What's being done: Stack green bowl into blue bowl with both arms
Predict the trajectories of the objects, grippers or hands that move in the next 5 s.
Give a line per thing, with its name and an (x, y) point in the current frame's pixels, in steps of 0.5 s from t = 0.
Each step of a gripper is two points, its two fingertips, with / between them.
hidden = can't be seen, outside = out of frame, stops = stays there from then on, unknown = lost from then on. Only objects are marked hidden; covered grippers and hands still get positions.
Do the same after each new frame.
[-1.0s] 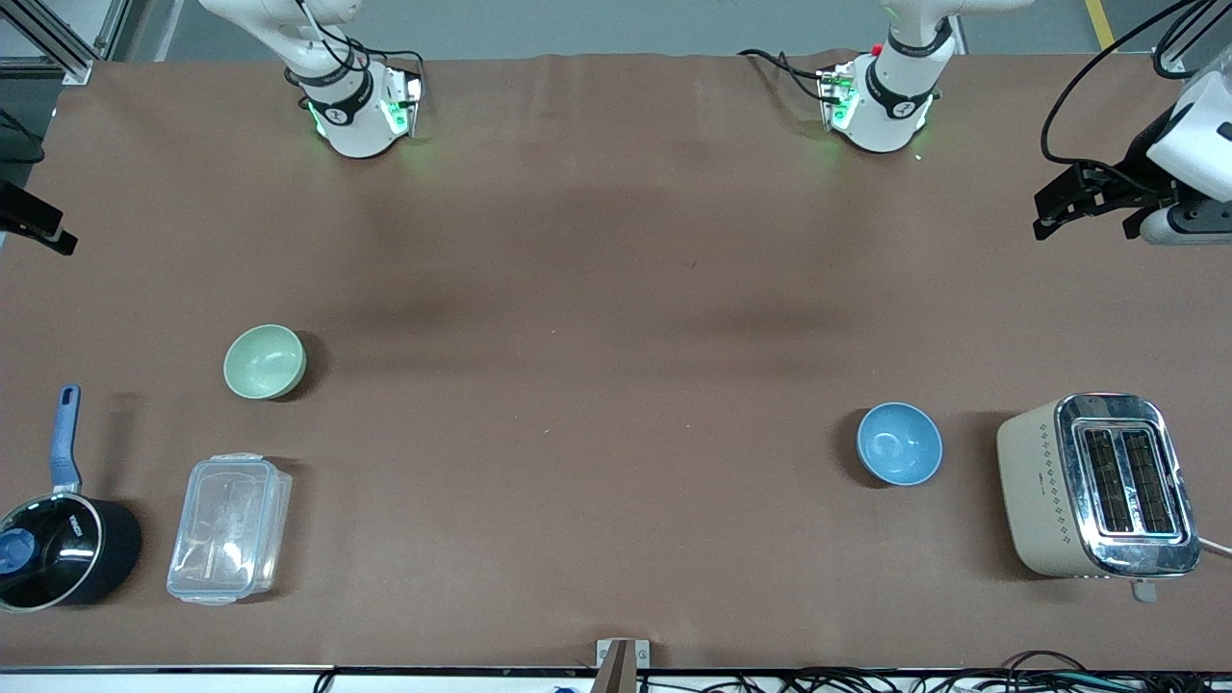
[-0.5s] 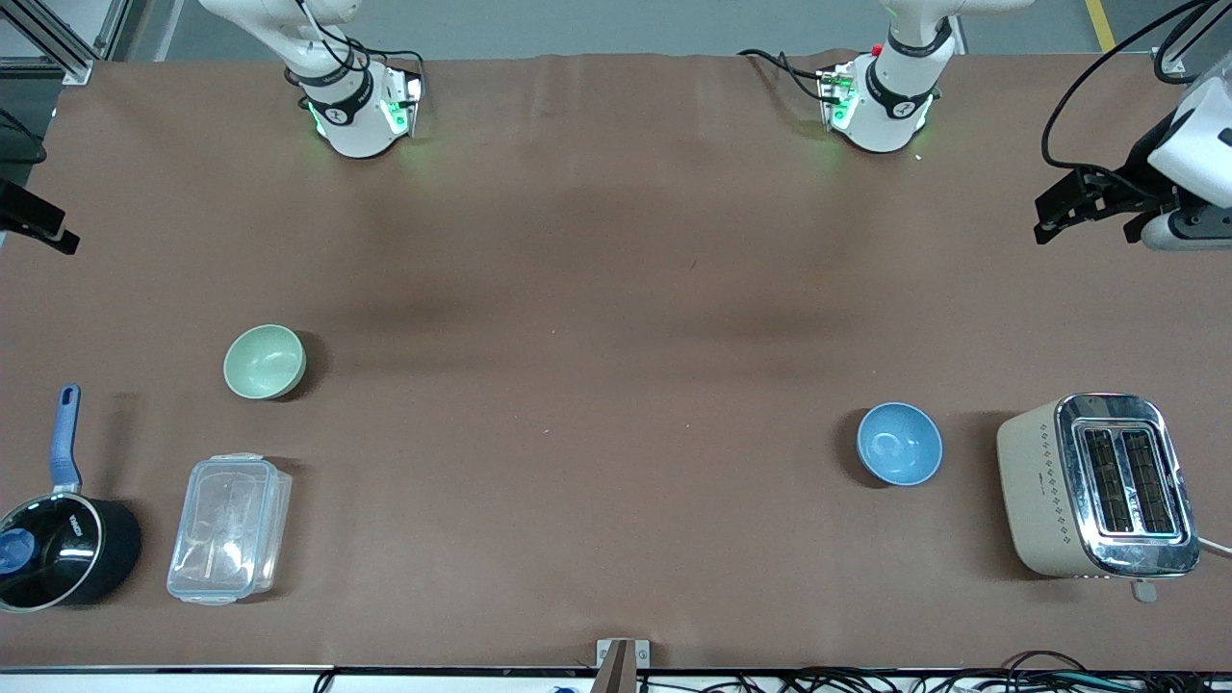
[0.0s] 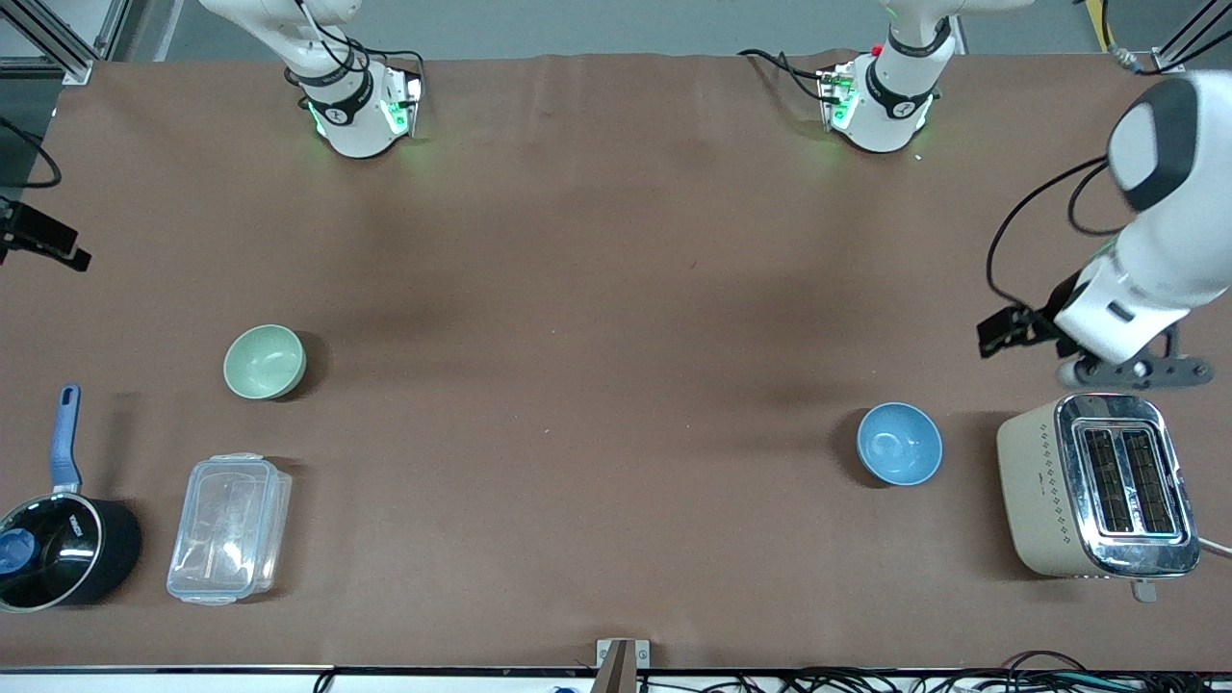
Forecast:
green bowl: (264, 362) (264, 362) (264, 362) (264, 362) (266, 363) (279, 368) (304, 362) (347, 340) (435, 322) (532, 313) (564, 331)
blue bowl: (899, 445) (899, 445) (899, 445) (898, 444) (872, 432) (765, 404) (677, 377) (613, 354) (599, 348) stops
robot's left gripper: (987, 350)/(1057, 350) (940, 423)/(1002, 425) (922, 442)/(974, 442) (922, 440)/(948, 440) (923, 442)/(926, 442) (816, 412)/(819, 412) (693, 360)/(696, 359) (631, 338)/(633, 337) (631, 359)/(655, 351) (763, 395)/(822, 377) (969, 350)/(1046, 341)
robot's right gripper: (5, 257)/(84, 263) (66, 302)/(129, 307) (147, 342)/(199, 341) (198, 365)/(242, 359) (226, 373)/(252, 365) (253, 376)/(254, 376) (257, 373)/(259, 372) (300, 348)/(303, 348) (397, 328)/(399, 328) (501, 315)/(503, 315) (529, 333)/(531, 334)

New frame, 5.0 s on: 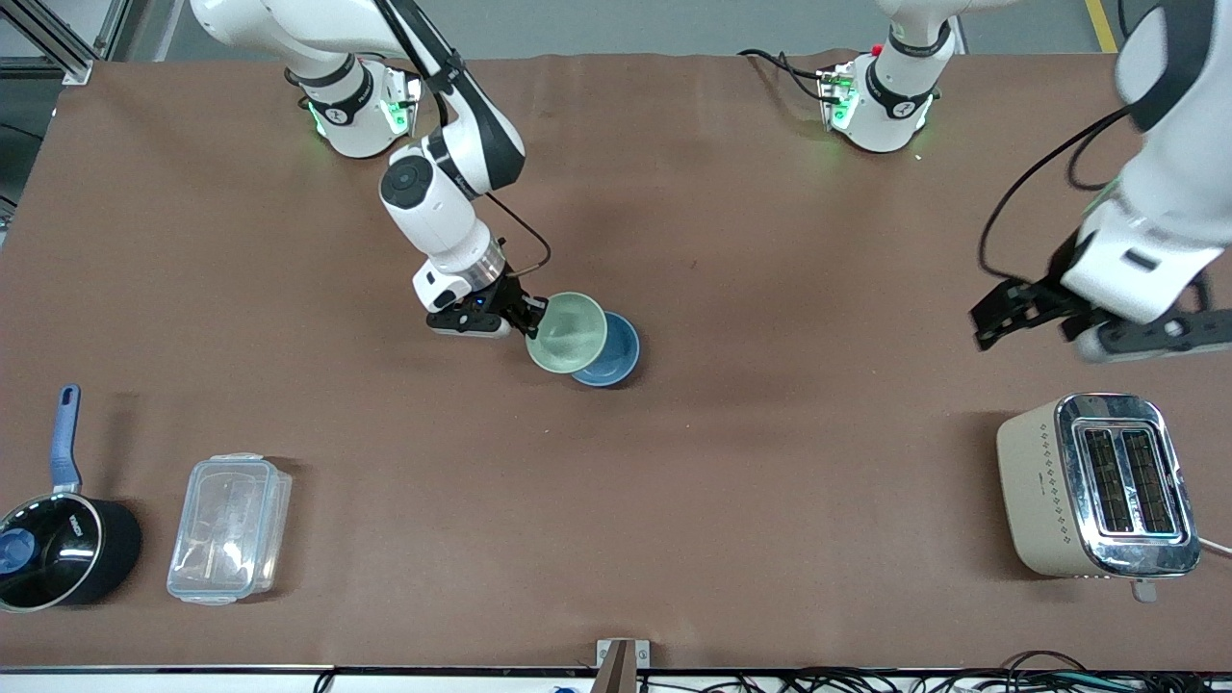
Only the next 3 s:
green bowl: (566, 333) (582, 340) (591, 342) stops
robot's left gripper: (984, 342)/(1062, 334) (1046, 264)/(1132, 258) (1053, 232)/(1136, 228) (1048, 231)/(1131, 227) (1034, 252)/(1116, 249) stops
robot's right gripper: (531, 334)/(533, 335) (551, 343)/(553, 343) (556, 338)/(558, 338) (549, 340)/(570, 342) (396, 294)/(453, 304) (175, 270)/(247, 288) outside/(77, 273)

